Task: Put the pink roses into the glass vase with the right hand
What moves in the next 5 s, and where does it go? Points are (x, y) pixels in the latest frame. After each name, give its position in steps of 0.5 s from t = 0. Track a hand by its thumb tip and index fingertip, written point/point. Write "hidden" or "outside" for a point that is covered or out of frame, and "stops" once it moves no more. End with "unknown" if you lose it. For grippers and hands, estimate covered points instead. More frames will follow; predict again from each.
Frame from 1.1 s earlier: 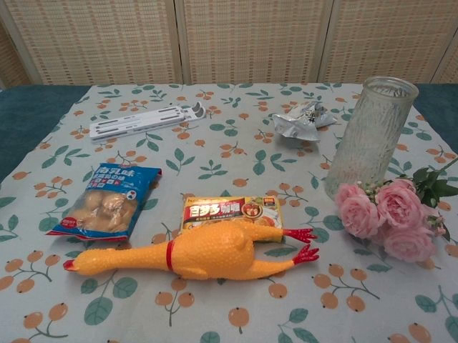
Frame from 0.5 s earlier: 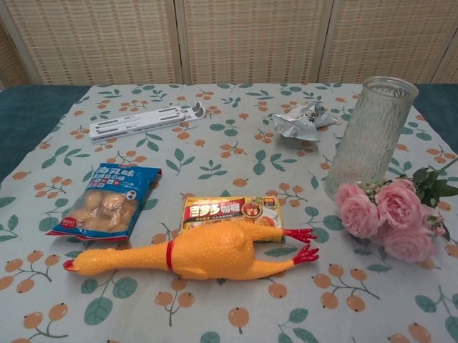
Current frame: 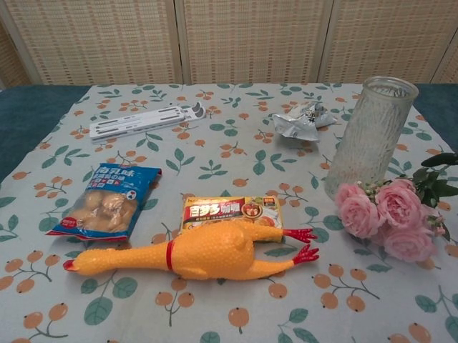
pink rose bouquet: (402, 209) (404, 211) (422, 222) (436, 218) (438, 183) (434, 107) (410, 15) (381, 19) (412, 16) (415, 16) (435, 16)
right robot hand: (422, 164)/(457, 189) (385, 176)/(429, 204) (392, 192)/(422, 209) (416, 188)/(442, 204) (432, 166)/(452, 182) outside outside outside outside outside outside

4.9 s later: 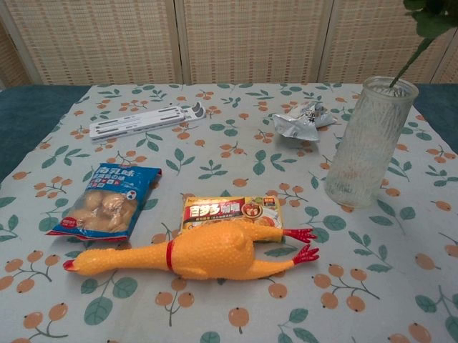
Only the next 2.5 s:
pink rose bouquet: (434, 14) (435, 22) (425, 33) (417, 48) (417, 53) (415, 53)

